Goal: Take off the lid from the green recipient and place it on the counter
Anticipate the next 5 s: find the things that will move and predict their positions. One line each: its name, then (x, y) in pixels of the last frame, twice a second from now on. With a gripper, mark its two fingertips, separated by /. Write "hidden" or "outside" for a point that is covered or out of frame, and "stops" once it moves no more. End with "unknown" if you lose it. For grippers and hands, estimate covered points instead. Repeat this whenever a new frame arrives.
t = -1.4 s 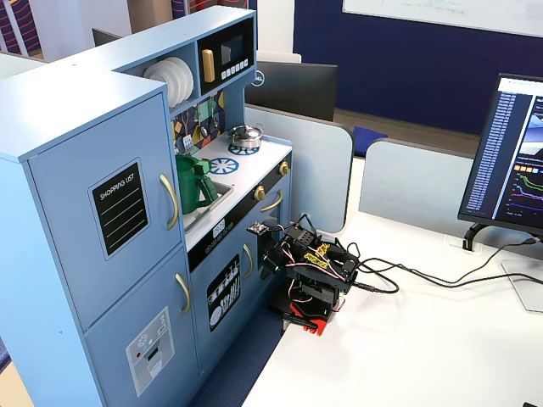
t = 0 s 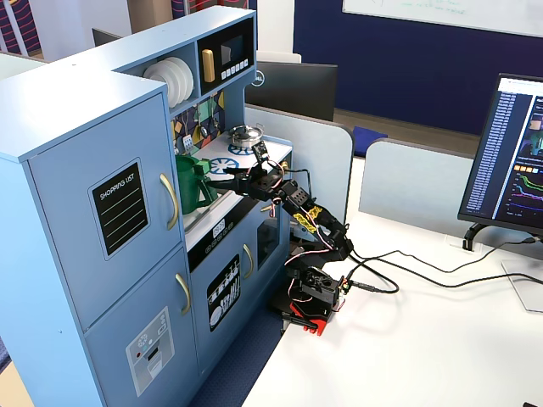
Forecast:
green lid: (187, 164) (187, 164) (187, 164) (187, 163) (187, 162) (199, 157) (221, 151) (229, 153) (230, 161) (230, 169) (231, 170)
black robot gripper: (206, 183)/(224, 170) (199, 181)/(216, 166) (193, 178)/(209, 163) (190, 176)/(205, 161) (191, 171)/(203, 161) (205, 165)/(215, 158) (228, 158)/(238, 154) (235, 159)/(247, 155) (233, 164)/(248, 161) (231, 170)/(248, 167) (246, 210)/(258, 205)

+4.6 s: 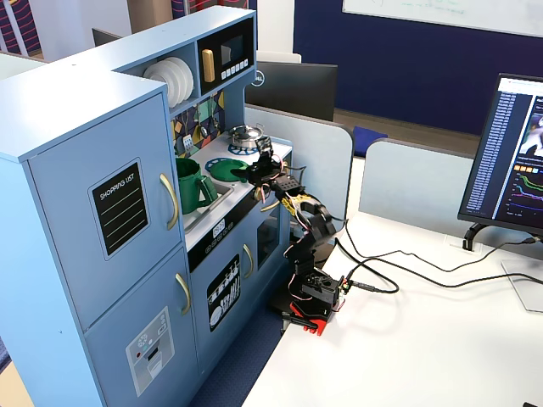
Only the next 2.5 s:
black robot gripper: (231, 171)/(249, 168) (246, 226)/(257, 221) (252, 277)/(257, 273) (261, 281)/(263, 278) stops

